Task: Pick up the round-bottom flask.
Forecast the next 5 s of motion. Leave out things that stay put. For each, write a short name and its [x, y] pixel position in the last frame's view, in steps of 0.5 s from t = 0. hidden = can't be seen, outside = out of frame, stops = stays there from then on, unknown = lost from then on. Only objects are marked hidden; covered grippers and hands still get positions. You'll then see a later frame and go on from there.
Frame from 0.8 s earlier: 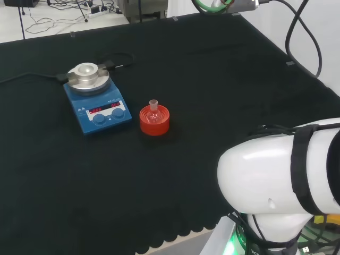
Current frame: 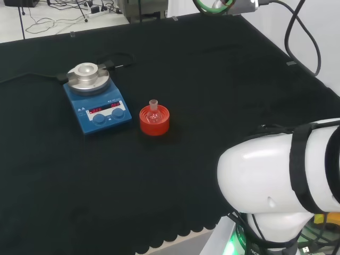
robot's hand: outside outside outside [181, 13] [177, 37] [176, 52] [168, 73] [163, 90] [158, 98] [155, 98] [155, 102]

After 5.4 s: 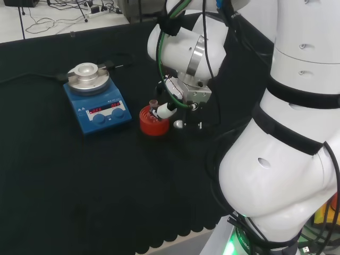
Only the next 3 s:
glass round-bottom flask: [154, 113] [154, 113] [154, 113] [154, 110] [153, 103] [152, 90] [152, 81]
robot's hand: [155, 103] [154, 104] [154, 105] [155, 103] [154, 99] [154, 87] [151, 68]

